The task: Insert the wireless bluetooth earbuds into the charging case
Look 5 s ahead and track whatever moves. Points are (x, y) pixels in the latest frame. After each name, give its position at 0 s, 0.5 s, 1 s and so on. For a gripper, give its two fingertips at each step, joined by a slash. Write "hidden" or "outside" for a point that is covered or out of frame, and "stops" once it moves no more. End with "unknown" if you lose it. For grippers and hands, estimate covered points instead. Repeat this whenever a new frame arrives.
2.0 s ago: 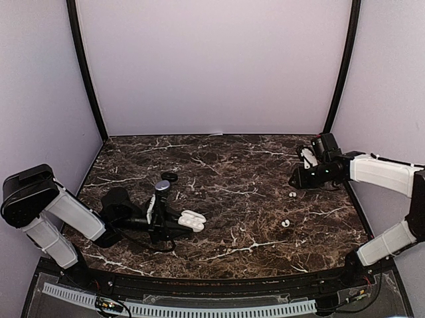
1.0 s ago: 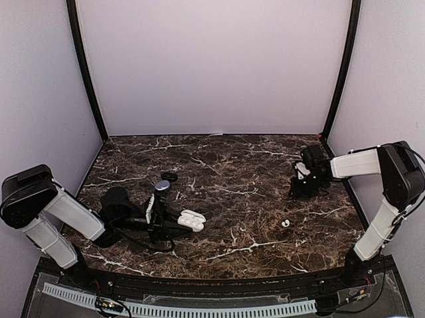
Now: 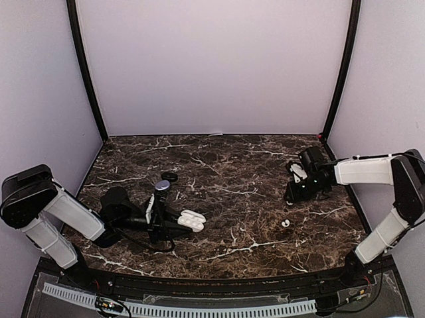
white earbud: (290, 202) hidden hidden hidden hidden hidden hidden (254, 185) (234, 194) (213, 205) (208, 212)
robot's right gripper: (284, 198)/(290, 197) (280, 202)/(286, 200) (283, 204)/(289, 201) (285, 203)/(291, 200) (288, 201)/(293, 198) (292, 198)/(293, 197) (295, 197)/(296, 197) (280, 185)/(281, 184) (236, 192)/(236, 192) (212, 207)/(212, 207) (209, 212)/(210, 211)

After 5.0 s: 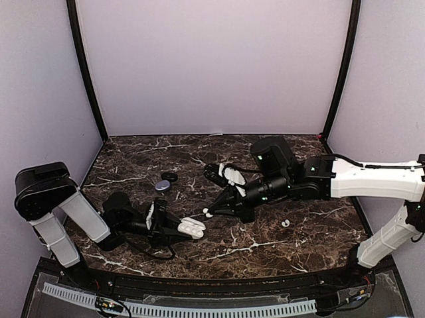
white charging case: (191, 228) (193, 228) (198, 225) (203, 225) (203, 226) (203, 227) (203, 228) (203, 228) (203, 228) (203, 228) (199, 224)
white earbud: (207, 213) (205, 214) (208, 211) (199, 221) hidden hidden hidden hidden (198, 229) (198, 229) (194, 225)
robot's left gripper: (192, 230)/(191, 237) (194, 229)/(193, 237) (198, 224)/(199, 233) (204, 225)/(204, 234) (204, 226)/(204, 234) (203, 227)/(204, 235) (203, 229)/(203, 236) (203, 229)/(203, 237) (204, 228)/(203, 236) (204, 228)/(203, 236) (197, 219)/(197, 227)
robot's right gripper: (209, 212)/(209, 211) (208, 213)/(208, 213) (212, 211)/(212, 211) (201, 225)/(201, 224) (199, 228)/(199, 227) (202, 227)/(202, 227) (201, 230)/(201, 230) (198, 232)/(199, 229) (203, 229)/(203, 223) (205, 227)/(205, 226) (235, 221)/(235, 220)

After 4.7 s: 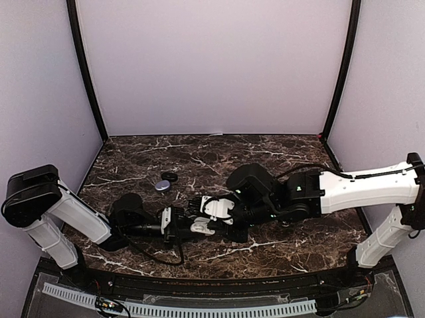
white charging case: (203, 226) (196, 222) (190, 219) stops
white earbud: (198, 227) (191, 224) (186, 220) stops
white earbud: (286, 223) (286, 223) (286, 223) (286, 223) (286, 223) (285, 223) (285, 223) (284, 222) (282, 220) (283, 217) (283, 214)
robot's left gripper: (203, 226)/(203, 234) (194, 219)/(194, 227) stops
robot's right gripper: (209, 227)/(209, 227) (257, 202)/(260, 198) (282, 201)/(287, 199) (285, 211)/(288, 210) (293, 221)/(297, 222) (288, 223)/(293, 224) (288, 224)/(293, 225) (286, 223)/(290, 223) (285, 221)/(289, 221) (288, 217)/(292, 218) (286, 213)/(291, 214)

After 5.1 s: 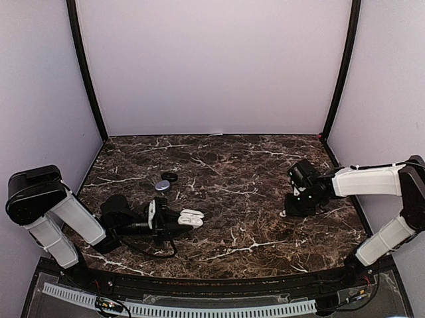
robot's right gripper: (287, 212)/(291, 212) (287, 211)/(291, 211) (285, 211)/(290, 211) (290, 211)/(296, 211) (291, 217)/(297, 220) (289, 214)/(293, 217) (286, 212)/(291, 215) (288, 212)/(292, 215) (291, 215)/(295, 217) (289, 214)/(293, 216) (288, 213)/(291, 215)

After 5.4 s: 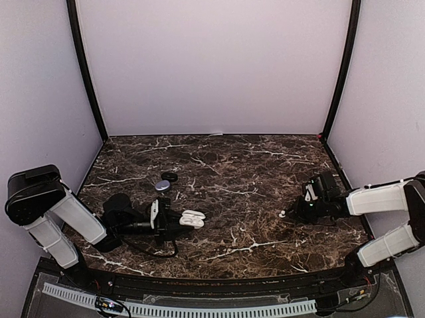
white earbud: (282, 214) (281, 213) (280, 213) (279, 210) (267, 204) (233, 206) (217, 211) (208, 214) (206, 217) (202, 217) (204, 223)
robot's right gripper: (286, 213)/(289, 215) (283, 212)/(286, 214) (282, 211)/(283, 211) (283, 210)/(283, 211) (270, 201)/(271, 201) (237, 205)/(237, 204) (213, 211)/(213, 211) (210, 214)/(210, 214) (208, 217)/(208, 217) (204, 218)/(204, 217) (214, 214)/(214, 214)

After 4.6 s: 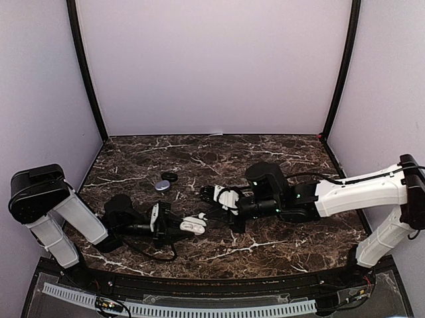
white earbud: (203, 217) (205, 225) (201, 232) (200, 230) (198, 228) (198, 229) (198, 229) (198, 229) (198, 227) (198, 228) hidden
robot's right gripper: (205, 216)/(205, 216) (212, 219)/(212, 218) (204, 233)/(204, 232) (202, 227)/(202, 227) (199, 224)/(199, 224) (201, 226)/(201, 226) (200, 227)/(200, 226) (200, 228)/(200, 225) (211, 217)/(211, 215) (203, 221)/(203, 220) (200, 222)/(200, 221)

